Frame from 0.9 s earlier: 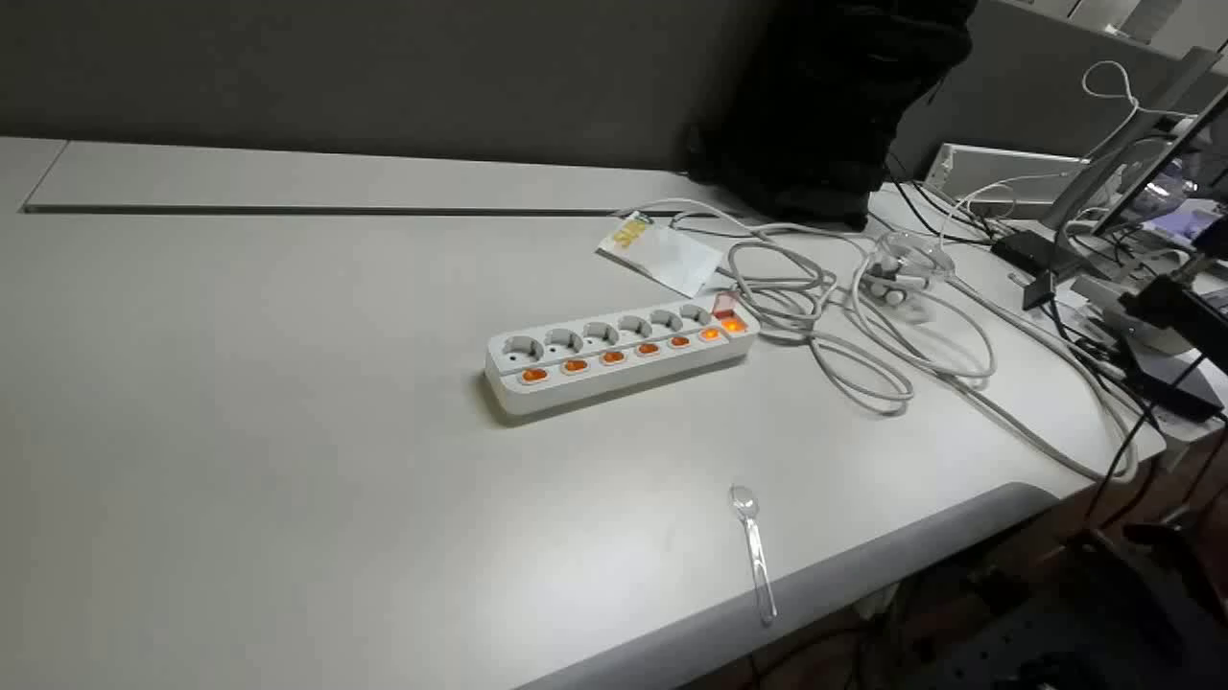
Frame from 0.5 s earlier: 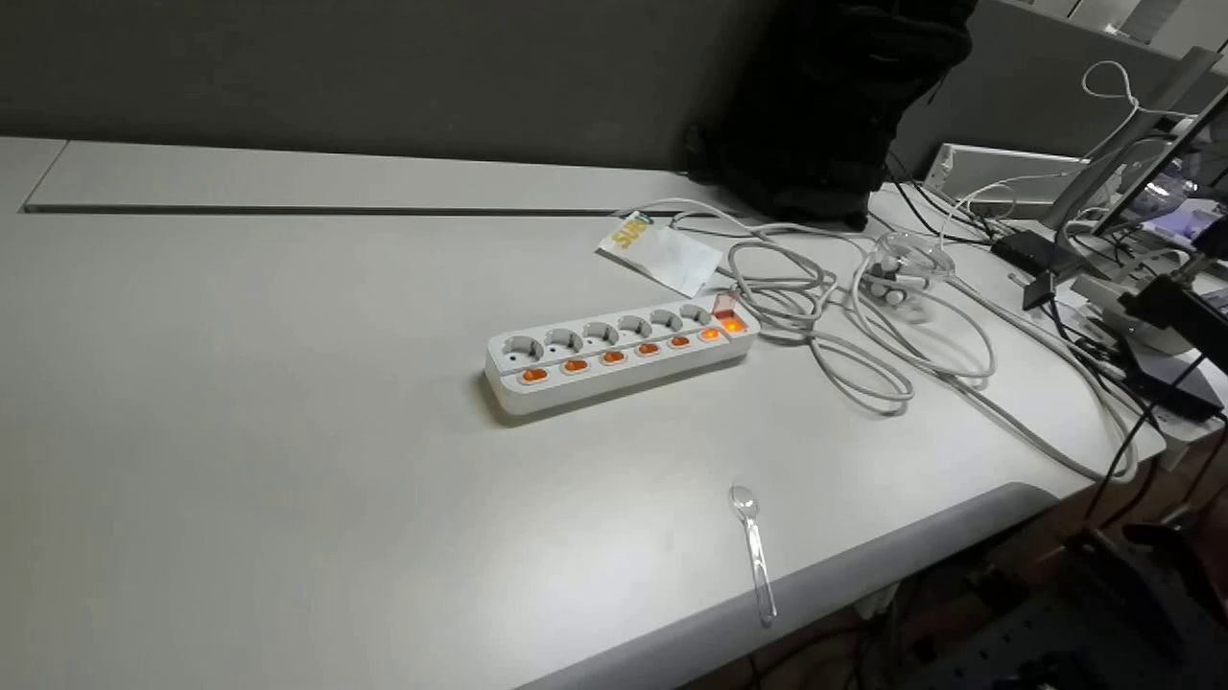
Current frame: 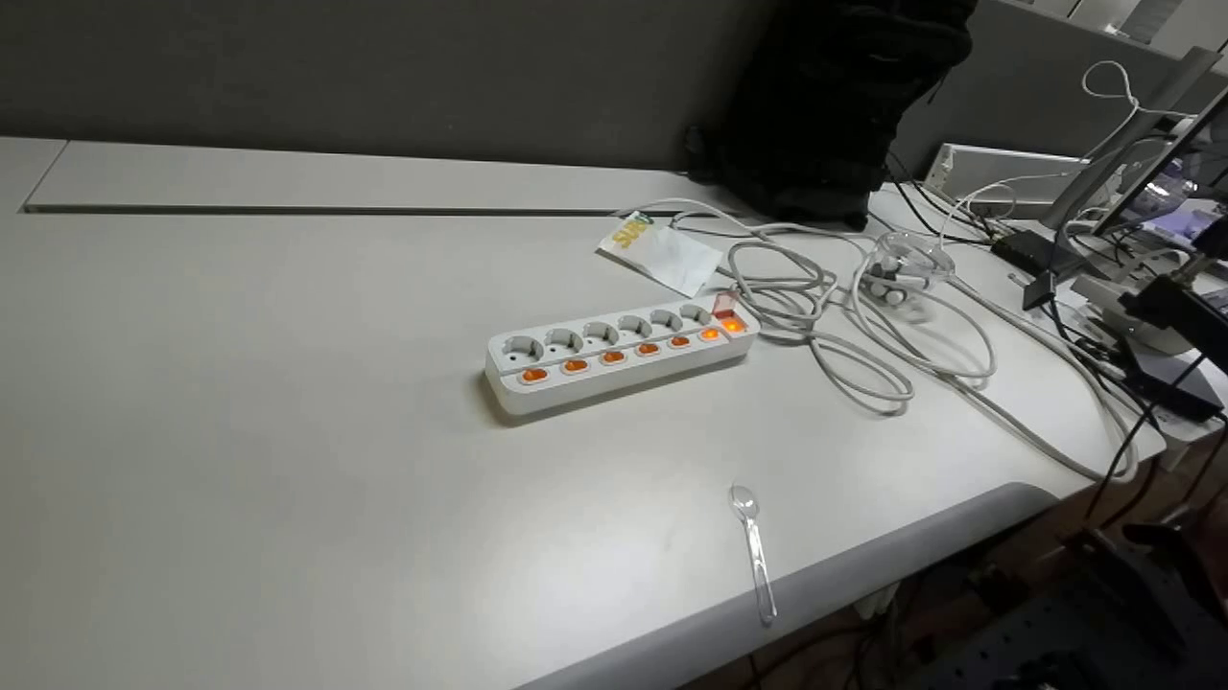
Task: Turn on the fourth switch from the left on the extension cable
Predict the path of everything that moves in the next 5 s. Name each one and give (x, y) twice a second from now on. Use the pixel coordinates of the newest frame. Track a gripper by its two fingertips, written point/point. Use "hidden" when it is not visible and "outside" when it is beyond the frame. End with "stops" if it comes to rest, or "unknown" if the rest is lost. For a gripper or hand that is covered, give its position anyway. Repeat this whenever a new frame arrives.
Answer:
gripper: outside outside (850, 169)/(793, 168) (739, 255)/(724, 258) (715, 276)/(714, 276) (714, 280)/(713, 280) (703, 312)/(702, 312) (686, 336)/(686, 336) (646, 343)/(645, 343) stops

